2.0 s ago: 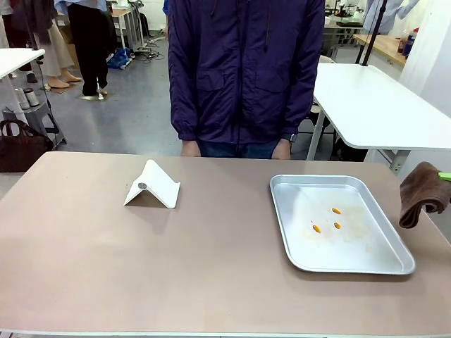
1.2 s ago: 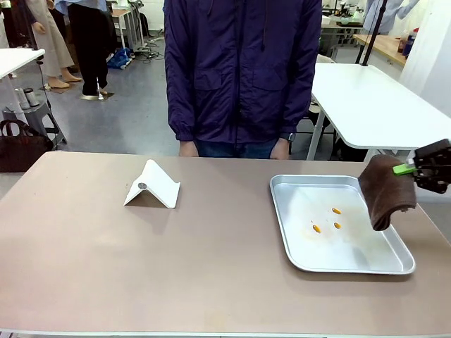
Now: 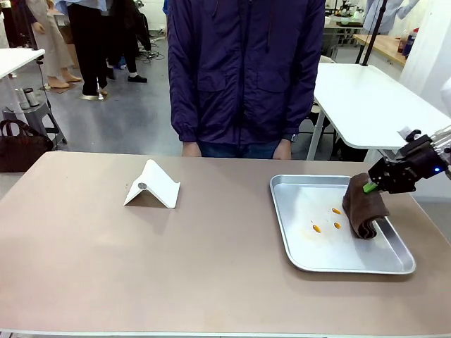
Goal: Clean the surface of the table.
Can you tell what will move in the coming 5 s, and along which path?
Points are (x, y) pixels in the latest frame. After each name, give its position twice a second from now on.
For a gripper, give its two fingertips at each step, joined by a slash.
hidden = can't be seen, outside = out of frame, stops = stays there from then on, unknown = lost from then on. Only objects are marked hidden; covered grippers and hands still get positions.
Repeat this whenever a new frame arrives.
brown towel: (364, 205) (354, 213) (348, 215) (332, 218) (313, 220) (309, 221) (322, 218) (335, 216) (346, 213) (353, 212) (353, 195)
robot's right gripper: (366, 193)/(364, 191) (350, 205)/(348, 203) (337, 211)/(335, 209) (322, 214)/(320, 211) (298, 215)/(297, 212) (295, 219)/(293, 217) (305, 218)/(303, 216) (324, 216)/(322, 214) (346, 212)/(344, 210) (356, 209)/(354, 206) (359, 184)/(359, 181)

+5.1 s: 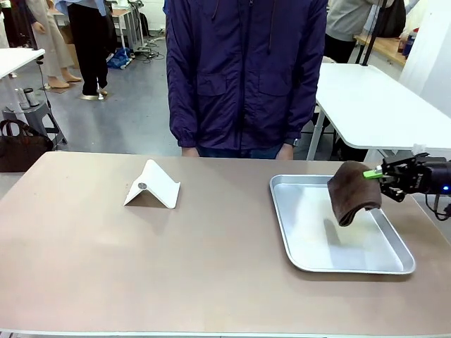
brown towel: (353, 192) (384, 173) (395, 169) (400, 168) (403, 167) (404, 166) (404, 166) (403, 165) (368, 152) (303, 147) (267, 161)
pink lint roller with black handle: hidden hidden hidden hidden hidden hidden hidden hidden (6, 135) (51, 139) (95, 150)
robot's left gripper: outside outside outside outside outside outside outside outside outside (10, 123)/(12, 131) (97, 148)/(94, 154)
robot's right gripper: (362, 179)/(363, 175) (386, 159)/(389, 154) (412, 146)/(416, 141) (411, 149)/(415, 144) (411, 149)/(415, 143) (411, 148)/(415, 143) (411, 148)/(415, 143) (411, 148)/(415, 143) (379, 133)/(382, 128) (303, 130)/(305, 126) (253, 153)/(253, 148)

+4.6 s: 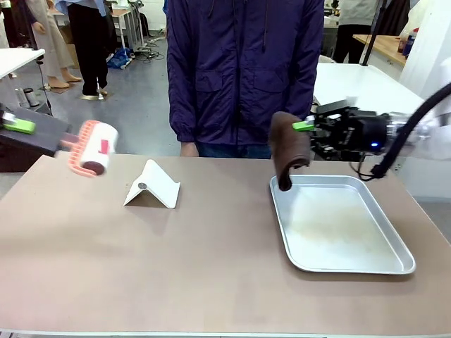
brown towel: (290, 146) (261, 165) (233, 184) (224, 196) (224, 197) (224, 202) (223, 204) stops
pink lint roller with black handle: (62, 140) (103, 152) (144, 164) (155, 160) (156, 166) (157, 168) (158, 171) (159, 173) (157, 175) stops
robot's left gripper: (32, 129)/(32, 137) (107, 147)/(103, 153) (135, 154)/(130, 158) (143, 147)/(138, 151) (145, 150)/(139, 154) (147, 156)/(141, 160) (148, 156)/(142, 160) (150, 161)/(144, 164) (148, 162)/(142, 165) stops
robot's right gripper: (291, 132)/(292, 127) (247, 158)/(247, 153) (229, 169)/(229, 165) (223, 183)/(222, 179) (223, 183)/(222, 179) (223, 190)/(222, 186) (222, 189)/(221, 185) (222, 193)/(221, 189) stops

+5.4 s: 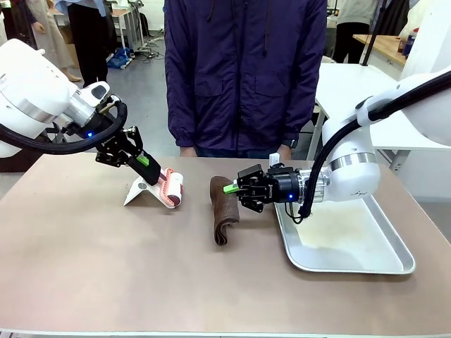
brown towel: (224, 208) (224, 208) (225, 208) (225, 211) (229, 218) (234, 220) (237, 222) (240, 223) (243, 223) (247, 223) (247, 224)
robot's left gripper: (148, 165)/(142, 169) (146, 165)/(141, 168) (145, 166)/(139, 170) (145, 166)/(139, 170) (145, 166)/(139, 170) (145, 166)/(139, 170) (149, 160)/(127, 173) (146, 160)/(127, 172) (140, 143)/(116, 158) (120, 122)/(98, 141) (111, 120)/(95, 141)
robot's right gripper: (222, 195)/(222, 191) (222, 195)/(222, 191) (222, 195)/(222, 192) (223, 198)/(222, 194) (229, 204)/(228, 201) (238, 204)/(237, 201) (252, 216)/(238, 201) (254, 218)/(237, 199) (256, 216)/(238, 195) (266, 203)/(252, 178) (278, 197)/(277, 166)

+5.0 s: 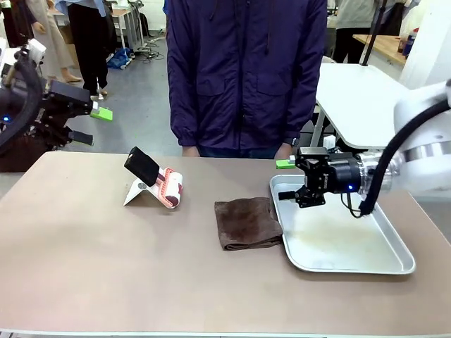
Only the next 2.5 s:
robot's left gripper: (111, 120)/(95, 141) (62, 127)/(63, 158) (21, 179)/(44, 206) (33, 186)/(53, 212) stops
robot's right gripper: (278, 197)/(277, 166) (309, 208)/(326, 172) (349, 193)/(371, 158) (355, 185)/(373, 150) stops

